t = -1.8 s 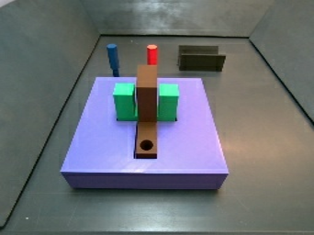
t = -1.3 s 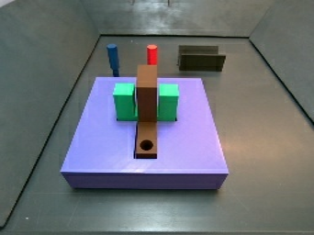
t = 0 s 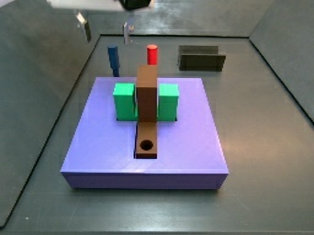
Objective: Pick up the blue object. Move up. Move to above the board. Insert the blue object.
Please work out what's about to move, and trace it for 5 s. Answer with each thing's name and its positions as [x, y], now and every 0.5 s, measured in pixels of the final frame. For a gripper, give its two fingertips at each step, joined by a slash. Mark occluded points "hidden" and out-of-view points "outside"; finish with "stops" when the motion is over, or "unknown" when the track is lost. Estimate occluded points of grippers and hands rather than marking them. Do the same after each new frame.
gripper: [125, 43]/[89, 41] [123, 51]/[88, 49] [123, 54]/[88, 52] [124, 53]/[89, 52] [126, 59]/[92, 57] [127, 60]/[92, 58] [127, 59]/[93, 57] [128, 59]/[93, 57] [118, 58]/[103, 57] [121, 56]/[106, 56] [119, 58]/[104, 58]

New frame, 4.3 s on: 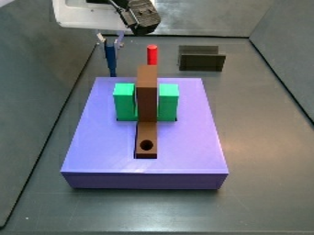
blue peg: [111, 60] [112, 61] [112, 61] hidden hidden hidden hidden [149, 8] [153, 43] [158, 78] [155, 95]
gripper: [119, 57]/[103, 56] [120, 58]/[105, 58] [120, 57]/[105, 57] [118, 27]/[100, 27] outside outside outside outside [181, 9]/[145, 8] [174, 71]/[141, 67] [168, 101]/[138, 96]

